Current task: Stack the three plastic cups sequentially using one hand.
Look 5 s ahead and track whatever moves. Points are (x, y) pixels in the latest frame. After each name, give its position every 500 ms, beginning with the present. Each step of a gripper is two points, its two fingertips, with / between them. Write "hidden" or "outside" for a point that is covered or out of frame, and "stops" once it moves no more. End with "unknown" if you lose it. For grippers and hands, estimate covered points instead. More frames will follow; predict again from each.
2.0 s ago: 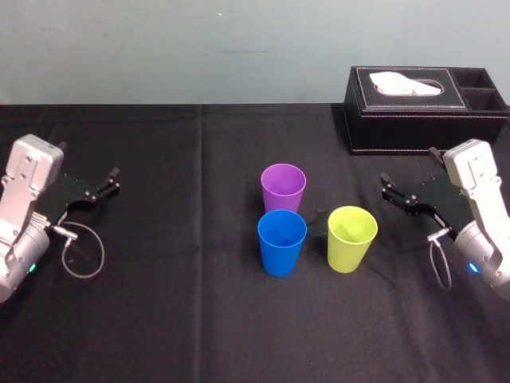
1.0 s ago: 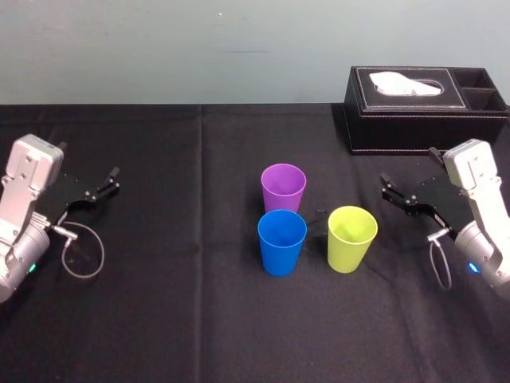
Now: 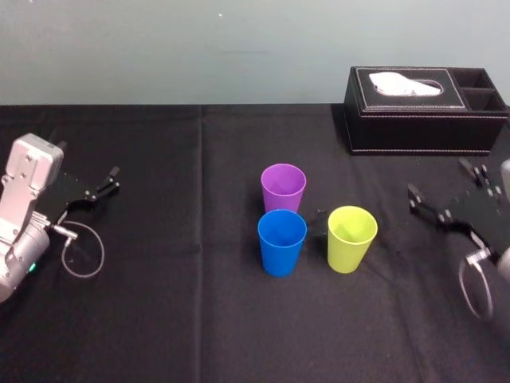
lime green plastic cup: (351, 238) (351, 238) (351, 238) (351, 238) (351, 238) (351, 238) (350, 231) (349, 199) (347, 168) (326, 142) (293, 136)
robot's right gripper: (409, 185)/(456, 163) (402, 266)/(446, 239) (366, 273)/(408, 247) (340, 261)/(381, 237) (328, 240)/(369, 218) (322, 236)/(363, 215) (321, 235)/(362, 215) (326, 231)/(357, 216) (339, 184)/(370, 168) (299, 128)/(330, 111) (263, 132)/(293, 115)

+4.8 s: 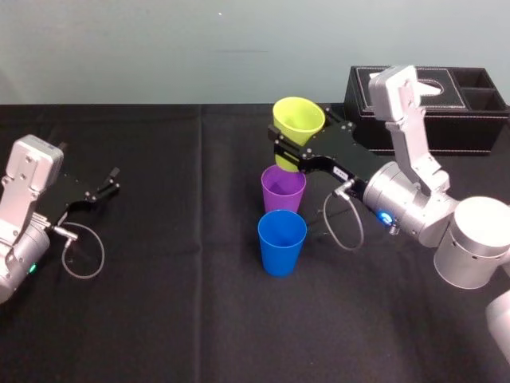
lime green plastic cup: (296, 132) (287, 143) (288, 154) (285, 162) (282, 170) (280, 176) (280, 188) stops
robot's right gripper: (270, 128)/(300, 110) (261, 139)/(290, 121) (262, 150)/(291, 133) (264, 157)/(292, 140) (262, 167)/(290, 149) (260, 173)/(287, 156) (257, 175)/(291, 153) (256, 173)/(294, 149) (280, 177)/(320, 151) (342, 227)/(380, 198) (323, 277)/(358, 243)

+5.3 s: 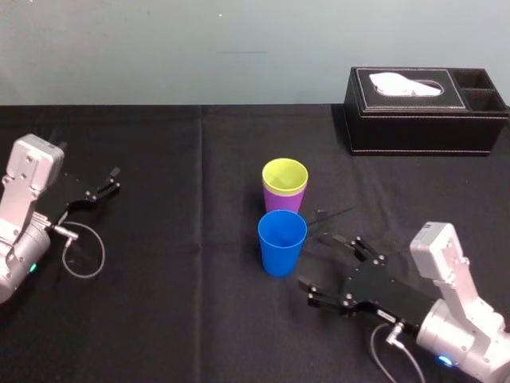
blue plastic cup: (281, 242) (281, 242) (281, 242) (281, 242) (281, 242) (280, 242) (280, 238) (282, 214) (281, 171) (283, 143) (281, 145)
robot's right gripper: (298, 278)/(331, 242) (278, 268)/(311, 234) (263, 259)/(295, 225) (251, 252)/(284, 218) (252, 251)/(285, 218) (255, 247)/(282, 220) (256, 246)/(280, 221) (258, 227)/(283, 202) (261, 162)/(287, 139) (264, 137)/(291, 117) (262, 146)/(288, 126)

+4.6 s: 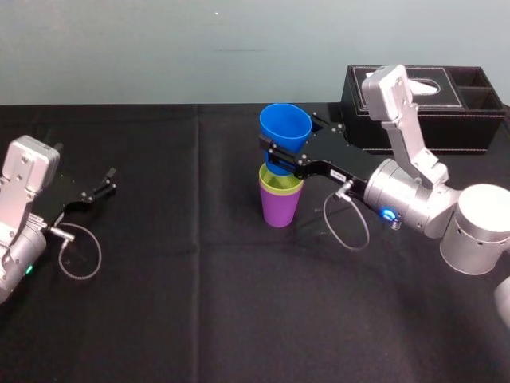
blue plastic cup: (284, 137) (281, 147) (280, 158) (281, 167) (282, 170) (283, 175) (284, 184) stops
robot's right gripper: (264, 138)/(290, 118) (261, 147)/(287, 127) (259, 158)/(285, 138) (259, 167)/(284, 147) (260, 172)/(284, 152) (260, 172)/(285, 152) (256, 176)/(290, 149) (275, 151)/(313, 126) (332, 138)/(379, 122) (346, 164)/(393, 149) (339, 169)/(385, 154)

